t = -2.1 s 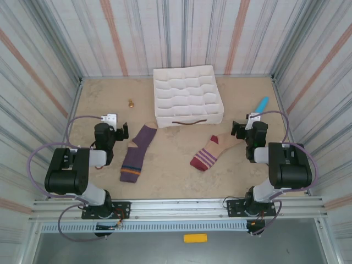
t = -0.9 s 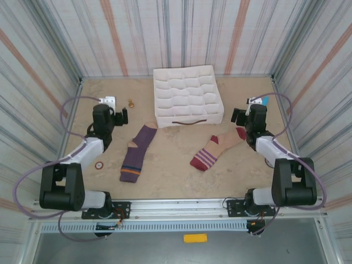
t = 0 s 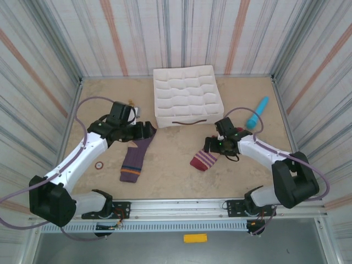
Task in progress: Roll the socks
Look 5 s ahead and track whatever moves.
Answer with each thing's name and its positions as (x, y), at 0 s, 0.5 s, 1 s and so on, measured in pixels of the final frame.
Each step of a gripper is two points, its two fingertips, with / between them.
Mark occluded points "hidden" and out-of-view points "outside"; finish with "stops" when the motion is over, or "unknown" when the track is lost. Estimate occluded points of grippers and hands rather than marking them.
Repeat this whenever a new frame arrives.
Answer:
beige sock with red toe and purple stripes: (217, 148) (212, 147) (206, 145) (202, 144) (202, 144) (202, 144) (202, 143) (204, 143) (206, 143) stops
robot's left gripper: (138, 134)/(155, 131) (150, 150)/(162, 145) (165, 159)/(173, 153) (171, 160)/(179, 153) (169, 157)/(179, 150) (167, 157)/(177, 150) (168, 157)/(177, 150) (170, 153)/(179, 146) (172, 151)/(179, 145) (174, 153)/(180, 150) (179, 153)/(184, 151)
robot's right gripper: (205, 148)/(223, 150) (188, 150)/(205, 148) (192, 152)/(209, 148) (189, 164)/(201, 156) (184, 170)/(193, 160) (179, 167)/(186, 158) (183, 161)/(184, 161) (186, 157)/(187, 157) (188, 159)/(188, 159) (188, 156)/(189, 156) (189, 155)/(189, 155)

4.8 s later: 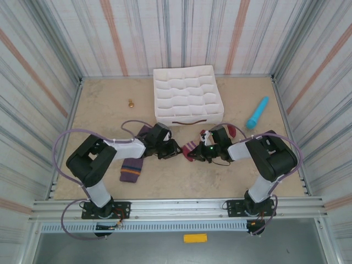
robot's left gripper: (177, 153)/(182, 151) (181, 151)/(185, 149) (183, 150)/(184, 149) (178, 152)/(179, 152) (177, 153)/(178, 153) (177, 154)/(178, 154) (176, 154)/(177, 154) (166, 153)/(178, 148) (164, 153)/(175, 149) (168, 151)/(178, 147) (178, 153)/(186, 150)
robot's right gripper: (188, 155)/(189, 155) (189, 155)/(189, 155) (189, 154)/(190, 155) (188, 154)/(198, 152) (181, 168)/(189, 159) (178, 164)/(182, 157) (182, 159)/(182, 158) (188, 158)/(188, 158) (189, 157)/(189, 157) (192, 155)/(192, 155) (193, 155)/(193, 155)

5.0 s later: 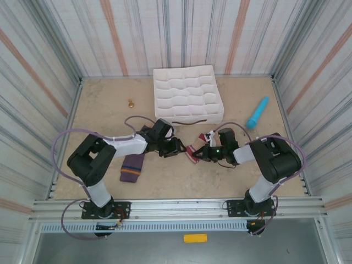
beige sock with red toe and purple stripes: (210, 141) (210, 141) (208, 142) (206, 143) (204, 145) (203, 145) (203, 145) (208, 144) (211, 145) (216, 147) (217, 147)
robot's left gripper: (178, 153)/(186, 150) (184, 151)/(188, 149) (184, 150)/(185, 150) (179, 152)/(180, 151) (177, 152)/(178, 152) (175, 153)/(177, 153) (175, 153)/(177, 153) (164, 153)/(173, 149) (169, 150)/(178, 146) (173, 152)/(181, 149) (184, 153)/(190, 150)
robot's right gripper: (193, 155)/(193, 155) (193, 154)/(193, 154) (194, 152)/(198, 153) (186, 158)/(197, 152) (181, 168)/(189, 158) (178, 163)/(183, 156) (181, 160)/(181, 159) (187, 158)/(188, 157) (192, 156)/(193, 156) (198, 155)/(199, 155) (199, 155)/(199, 155)

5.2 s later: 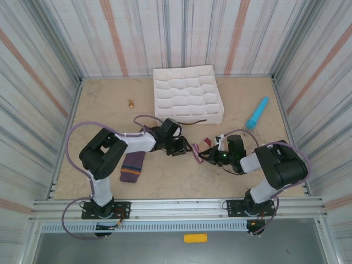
beige sock with red toe and purple stripes: (217, 147) (219, 147) (219, 146) (214, 144) (203, 141) (198, 141) (197, 141) (196, 142) (196, 142) (199, 141) (201, 140)
robot's left gripper: (186, 152)/(192, 150) (193, 151)/(198, 149) (196, 148)/(198, 147) (192, 146)/(192, 146) (181, 145)/(182, 145) (176, 148)/(176, 148) (174, 150)/(174, 150) (174, 150)/(175, 150) (174, 150)/(175, 150) (169, 149)/(176, 147) (169, 148)/(175, 145)
robot's right gripper: (199, 155)/(200, 155) (201, 154)/(201, 154) (200, 153)/(201, 153) (197, 148)/(201, 152) (195, 145)/(201, 148) (188, 150)/(196, 149) (178, 164)/(187, 156) (177, 161)/(184, 154) (180, 157)/(181, 156) (184, 154)/(184, 154) (189, 153)/(190, 153)

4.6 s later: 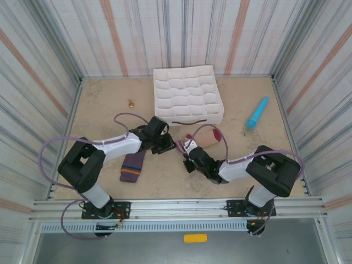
robot's left gripper: (169, 149)/(176, 146) (169, 148)/(175, 146) (170, 147)/(180, 143) (179, 149)/(187, 147) (185, 149)/(191, 147) (185, 146)/(187, 145) (178, 147)/(180, 147) (178, 149)/(180, 149) (177, 150)/(179, 150) (169, 151)/(178, 147) (167, 150)/(177, 145)
robot's right gripper: (185, 155)/(186, 154) (190, 153)/(190, 153) (193, 153)/(193, 153) (195, 153)/(195, 153) (195, 153)/(196, 153) (197, 151)/(201, 154) (190, 156)/(200, 153) (180, 164)/(189, 156) (179, 157)/(183, 153) (181, 154)/(182, 153) (183, 151)/(183, 151)

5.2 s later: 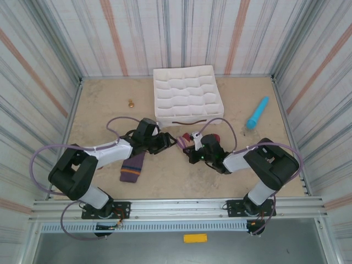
beige sock with red toe and purple stripes: (197, 142) (199, 142) (203, 142) (206, 142) (207, 141) (199, 143) (194, 144) (193, 145) (193, 145) (195, 145) (199, 146)
robot's left gripper: (167, 147)/(176, 142) (169, 146)/(178, 143) (175, 147)/(184, 144) (185, 144)/(194, 141) (192, 141)/(193, 140) (181, 145)/(183, 144) (174, 148)/(176, 147) (175, 148)/(176, 147) (174, 148)/(176, 147) (169, 150)/(176, 145) (166, 151)/(174, 147)
robot's right gripper: (184, 150)/(184, 150) (190, 150)/(190, 150) (195, 148)/(195, 148) (196, 147)/(196, 147) (197, 147)/(197, 147) (186, 149)/(188, 149) (179, 158)/(187, 153) (177, 157)/(185, 150) (179, 153)/(180, 153) (187, 154)/(188, 153) (193, 153)/(193, 153)

